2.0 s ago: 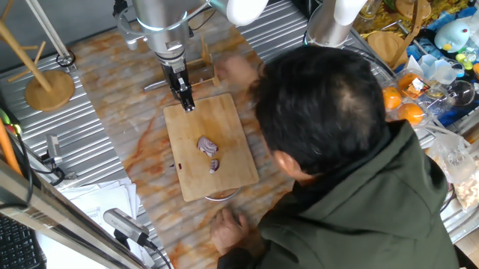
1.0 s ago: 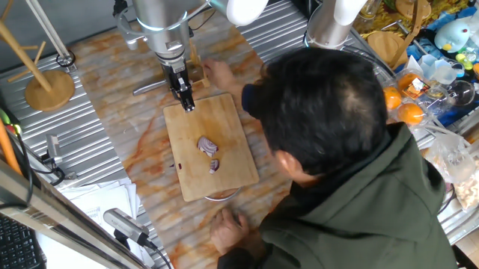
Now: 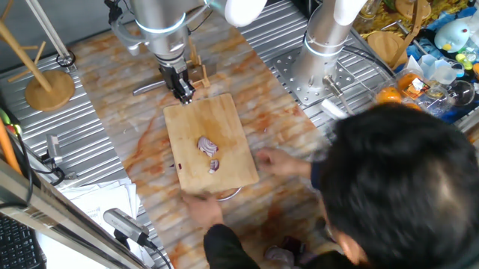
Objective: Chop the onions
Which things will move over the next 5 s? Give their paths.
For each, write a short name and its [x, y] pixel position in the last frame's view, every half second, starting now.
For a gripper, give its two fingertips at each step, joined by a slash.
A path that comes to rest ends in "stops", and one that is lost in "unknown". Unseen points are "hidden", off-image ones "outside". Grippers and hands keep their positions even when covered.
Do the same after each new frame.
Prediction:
gripper: [186, 106]/[176, 94] [181, 99]/[181, 99] [177, 92]/[177, 92] [176, 77]/[176, 77] [179, 66]/[179, 66] [181, 71]/[178, 66] [184, 77]/[179, 68] [184, 79]/[181, 74] stops

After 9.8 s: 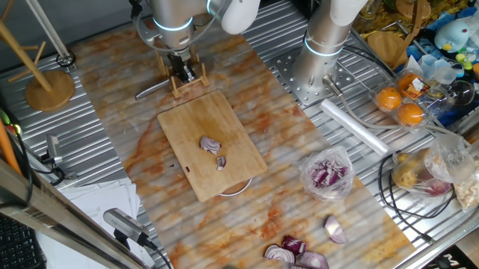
steel cleaver: [176, 79] [170, 76] [167, 76] [169, 91] [172, 106] [174, 118] [174, 121] [175, 123] [188, 132] [203, 141] [208, 144]
gripper: [183, 83]/[183, 83] [180, 76]/[180, 76] [175, 74]/[175, 74] [175, 79]/[174, 79] [179, 107]/[178, 106] [180, 127]/[180, 126] [180, 129]/[180, 128] [180, 128]/[180, 128] [194, 136]/[194, 136] [210, 144]/[210, 144] [217, 144]/[217, 144]

